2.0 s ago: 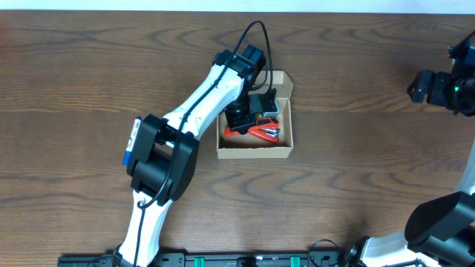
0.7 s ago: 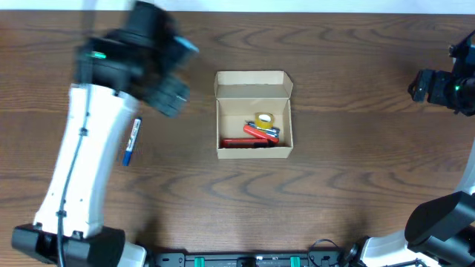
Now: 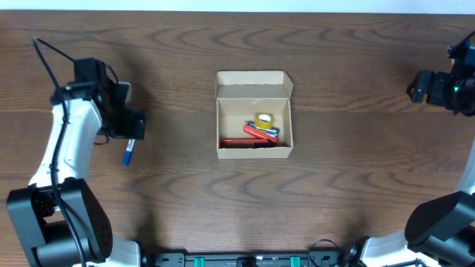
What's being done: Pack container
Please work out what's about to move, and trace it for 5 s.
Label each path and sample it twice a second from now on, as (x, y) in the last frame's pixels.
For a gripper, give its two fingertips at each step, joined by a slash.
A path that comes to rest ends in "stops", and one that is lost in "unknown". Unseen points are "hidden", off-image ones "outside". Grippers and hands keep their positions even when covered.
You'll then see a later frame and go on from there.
blue and white marker: (131, 141) (131, 141) (131, 141) (136, 142) (145, 133) hidden hidden hidden (250, 136) stops
robot's left gripper: (111, 126)/(145, 131) (121, 134)/(152, 141) (126, 140)/(155, 146) (138, 144)/(143, 145) (146, 147)/(147, 147) (199, 97)/(199, 98) (251, 107)/(251, 108) (254, 119)/(254, 120) (252, 132)/(252, 134) (251, 121)/(251, 141) (208, 73)/(224, 106)
robot's right gripper: (410, 89)/(450, 97) (410, 89)/(450, 98) (410, 89)/(450, 98) (410, 89)/(449, 98) (410, 89)/(449, 98) (410, 89)/(449, 98) (410, 89)/(449, 98) (410, 89)/(449, 98) (410, 89)/(449, 98) (410, 89)/(450, 98) (407, 81)/(442, 85)

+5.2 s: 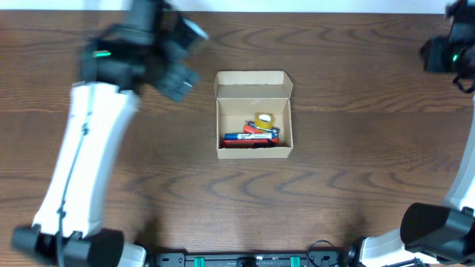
robot's left gripper: (148, 47)/(182, 75) (95, 57)/(110, 60) (148, 73)/(148, 73) (178, 74)/(177, 74) (189, 83)/(188, 83) (200, 83)/(200, 83) (206, 82)/(206, 81) (214, 89)/(214, 89) (215, 89)/(215, 89) (218, 89)/(218, 89) (227, 85)/(227, 85)
robot's right gripper: (428, 43)/(433, 43) (389, 51)/(389, 51) (339, 90)/(339, 90) (316, 87)/(316, 87) (308, 88)/(308, 88) (304, 93)/(304, 93) (293, 89)/(293, 89) (293, 92)/(293, 92) (285, 94)/(285, 94) (278, 88)/(278, 88) (278, 86)/(278, 86)

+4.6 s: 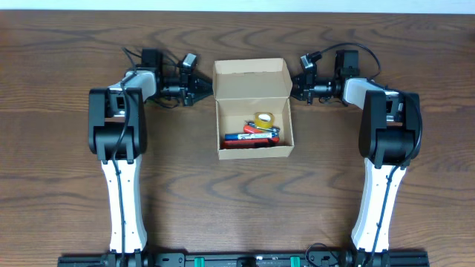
cardboard box with lid: (254, 110) (255, 108) (255, 107) (254, 121) (254, 128) stops
robot's left gripper: (221, 89)/(221, 89) (227, 84)/(227, 84) (226, 74)/(226, 74) (220, 101)/(220, 101) (174, 108)/(180, 110) (112, 76)/(123, 77) (108, 78)/(120, 79) (107, 78)/(119, 79) (93, 72)/(133, 77) (99, 65)/(139, 72) (114, 138)/(154, 140)
robot's right gripper: (278, 87)/(278, 87) (278, 85)/(278, 85) (276, 72)/(276, 72) (275, 99)/(275, 99) (288, 102)/(292, 100) (257, 121)/(257, 121) (253, 131)/(253, 131) (252, 136)/(252, 136) (262, 84)/(278, 76) (351, 52)/(377, 50) (348, 112)/(378, 109)

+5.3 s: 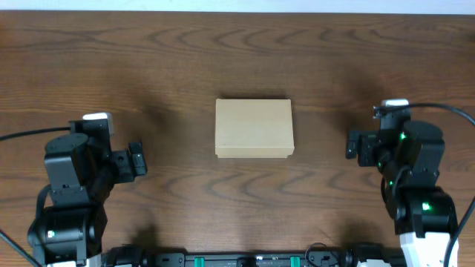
robot's left gripper: (96, 140)/(140, 139) (99, 134)/(142, 139) (110, 137)/(151, 143) (108, 144)/(149, 149) (117, 173)/(154, 177) (118, 178)/(155, 183) stops
robot's right gripper: (350, 127)/(393, 125) (352, 126)/(395, 125) (342, 140)/(383, 139) (341, 142)/(382, 139) (338, 157)/(377, 153) (338, 150)/(378, 146) (351, 135)/(401, 131) (339, 142)/(385, 137) (325, 152)/(364, 146) stops

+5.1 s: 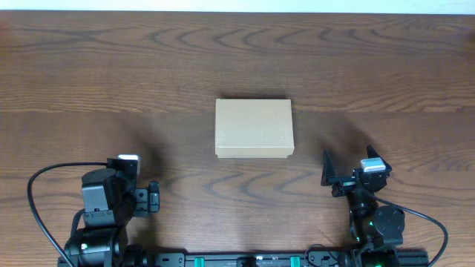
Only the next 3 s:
robot's left gripper: (118, 178)/(155, 183) (105, 155)/(147, 160) (89, 141)/(137, 143) (106, 148)/(148, 150) stops

